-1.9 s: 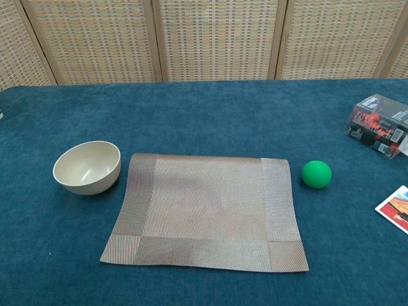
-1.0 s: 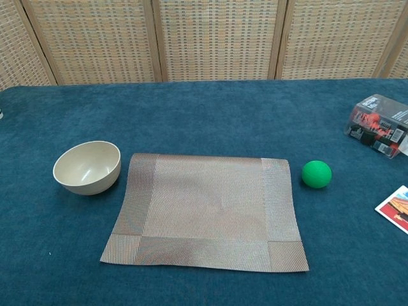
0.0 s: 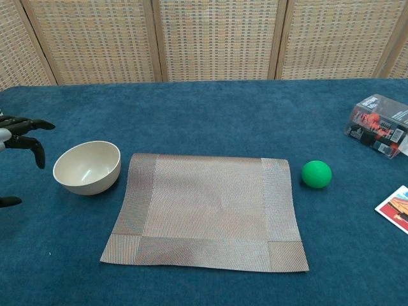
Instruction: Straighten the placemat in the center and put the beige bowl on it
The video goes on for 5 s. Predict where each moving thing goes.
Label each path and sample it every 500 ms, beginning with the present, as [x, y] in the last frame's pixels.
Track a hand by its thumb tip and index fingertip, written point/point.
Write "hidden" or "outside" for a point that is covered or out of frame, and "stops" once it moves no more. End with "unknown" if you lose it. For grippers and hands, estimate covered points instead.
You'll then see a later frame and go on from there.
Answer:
beige bowl: [87, 168] [87, 168] [81, 156] [64, 139] [48, 119] [46, 122] [47, 128] stops
left hand: [20, 201]/[42, 168] [69, 192]/[76, 178] [61, 176]/[67, 163] [43, 155]/[47, 144] [28, 133]/[32, 122] [29, 136]/[42, 111] [19, 148]/[42, 94] [3, 151]/[19, 92] [39, 183]/[74, 119] [74, 229]/[120, 165] [93, 259]/[142, 196]

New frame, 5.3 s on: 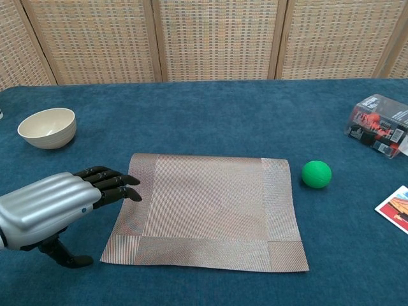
brown woven placemat: [207, 213] [209, 212] [214, 209] [215, 208] [215, 208] [214, 208] [210, 199] [209, 180] [209, 166] [207, 174] [208, 180]
left hand: [92, 260]/[141, 200] [104, 258]/[149, 205] [117, 247]/[154, 208] [125, 236]/[147, 217] [126, 229]/[132, 229] [127, 209]/[132, 210] [140, 139]/[145, 135] [147, 84]/[152, 76] [139, 70]/[145, 57] [124, 75]/[135, 44] [102, 75]/[115, 15]

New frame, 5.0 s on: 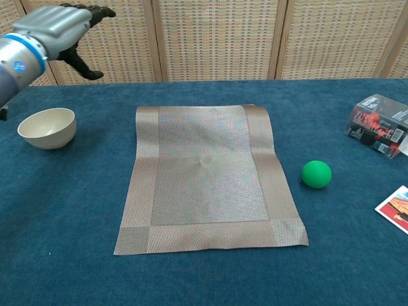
left hand: [102, 75]/[115, 15] [8, 63]/[0, 3] outside outside outside outside outside outside outside outside outside
right hand: outside outside outside outside [379, 232]/[333, 155] [344, 238]/[307, 162] [324, 246]/[293, 164] [316, 247]/[287, 166] [314, 248]/[285, 165] [308, 250]/[279, 165] [300, 249]/[273, 166]

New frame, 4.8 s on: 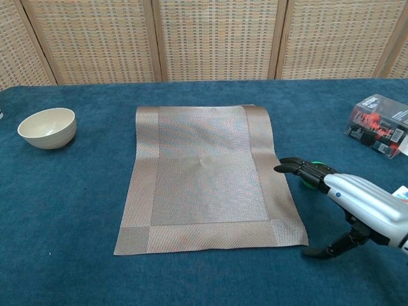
brown woven placemat: [208, 180] [207, 180] [205, 178] [203, 177] [201, 176] [203, 176] [211, 180] [237, 190] [273, 198] [311, 200] [334, 196]
right hand: [303, 252]/[275, 169] [294, 245]/[271, 163] [286, 226]/[271, 169] [279, 211]/[278, 181] [278, 199]/[282, 189] [285, 197]/[288, 192] [308, 198]/[311, 192] [354, 198]/[355, 191] [395, 189]/[395, 181] outside outside

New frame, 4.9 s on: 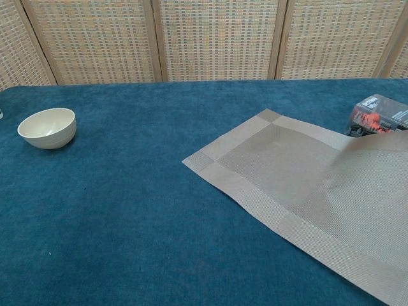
brown woven placemat: [334, 196] [333, 193] [341, 185] [341, 187] stops
left hand: outside outside outside outside outside [64, 141]/[98, 68] [123, 155]/[159, 94] [166, 166]/[204, 113] [184, 170]/[222, 119] [189, 175]/[226, 128] [204, 161]/[234, 129]

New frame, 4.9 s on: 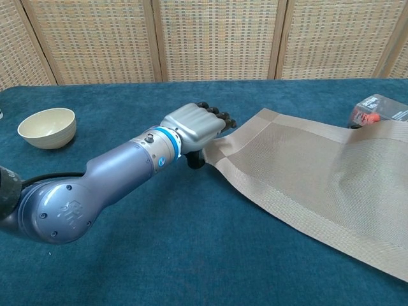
brown woven placemat: [344, 187] [344, 187] [337, 188] [321, 190] [290, 195] [268, 199] [256, 204] [247, 209] [241, 213] [226, 221] [217, 226]
left hand: [202, 162]/[235, 126] [210, 158]/[231, 138] [207, 158]/[220, 146] [189, 162]/[197, 154] [150, 175]/[161, 166] [124, 201]/[140, 190] [103, 223]/[126, 211] [86, 234]/[114, 220] [74, 238]/[105, 223] [52, 245]/[87, 233] [44, 253]/[106, 209]

